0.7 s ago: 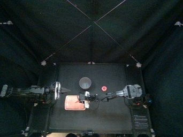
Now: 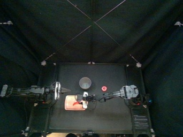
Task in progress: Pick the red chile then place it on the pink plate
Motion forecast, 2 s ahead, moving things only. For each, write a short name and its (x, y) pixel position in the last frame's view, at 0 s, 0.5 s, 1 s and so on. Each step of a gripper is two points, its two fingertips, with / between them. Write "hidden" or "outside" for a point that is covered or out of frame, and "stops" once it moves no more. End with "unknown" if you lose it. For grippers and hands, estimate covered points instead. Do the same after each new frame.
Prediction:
right gripper: (77, 100)/(78, 103) (90, 91)/(92, 95) (98, 92)/(99, 96) (106, 93)/(107, 97) (111, 93)/(112, 97)

